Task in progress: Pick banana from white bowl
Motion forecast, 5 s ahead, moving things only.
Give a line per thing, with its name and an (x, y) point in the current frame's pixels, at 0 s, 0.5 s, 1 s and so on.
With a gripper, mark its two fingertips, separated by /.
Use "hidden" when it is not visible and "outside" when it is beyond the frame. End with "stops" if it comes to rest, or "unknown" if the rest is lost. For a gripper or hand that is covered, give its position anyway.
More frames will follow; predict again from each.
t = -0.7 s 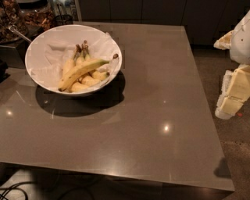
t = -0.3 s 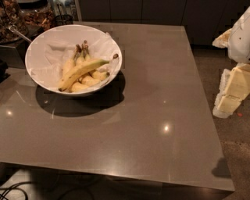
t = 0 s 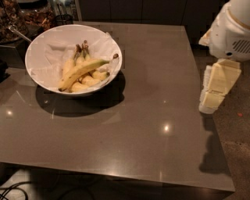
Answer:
robot gripper: (206, 111)/(200, 43) (176, 100)/(170, 37) (158, 92)/(152, 32) (140, 84)/(133, 28) (110, 72)/(101, 21) (102, 69)/(93, 20) (96, 67)/(86, 23) (90, 67)/(80, 28) (87, 68)/(78, 33) (85, 71)/(77, 42) (85, 76)/(78, 54)

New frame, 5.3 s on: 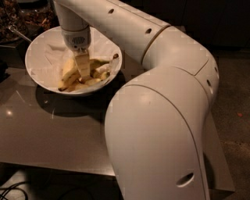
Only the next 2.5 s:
yellow banana: (83, 70) (82, 70) (82, 71) (83, 70) (85, 65) (87, 62)
robot gripper: (86, 79)/(79, 60) (86, 77)/(81, 65) (86, 77)/(82, 66) (87, 76)/(83, 64) (90, 72)/(85, 60) (91, 68)/(86, 57)

